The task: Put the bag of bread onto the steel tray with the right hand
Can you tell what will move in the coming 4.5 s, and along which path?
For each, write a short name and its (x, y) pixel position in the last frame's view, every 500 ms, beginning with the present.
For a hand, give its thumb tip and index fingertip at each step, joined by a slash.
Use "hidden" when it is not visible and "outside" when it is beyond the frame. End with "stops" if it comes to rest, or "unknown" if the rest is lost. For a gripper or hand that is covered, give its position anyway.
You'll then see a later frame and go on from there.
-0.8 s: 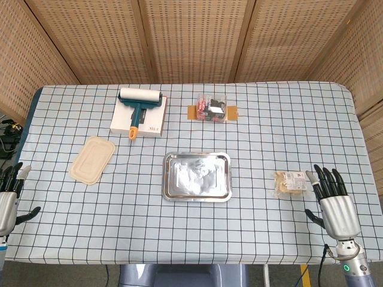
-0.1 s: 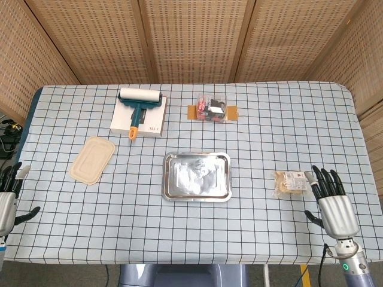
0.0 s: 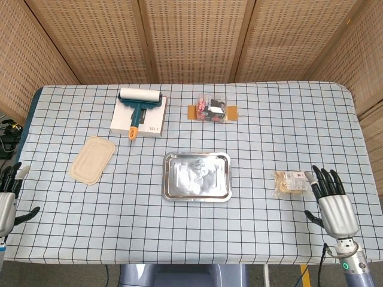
clear bag of bread: (291, 183) (291, 183) (291, 183) (291, 183) (288, 182) (262, 178) (227, 178) (207, 179) stops
right robot hand: (305, 212)/(306, 172) (306, 206)/(306, 166) (304, 201)/(304, 162) (296, 198)/(298, 163) (289, 194)/(290, 169) (265, 190)/(262, 164) (231, 188)/(227, 159) (214, 187)/(207, 153) (240, 188)/(232, 150) (270, 192)/(266, 152)

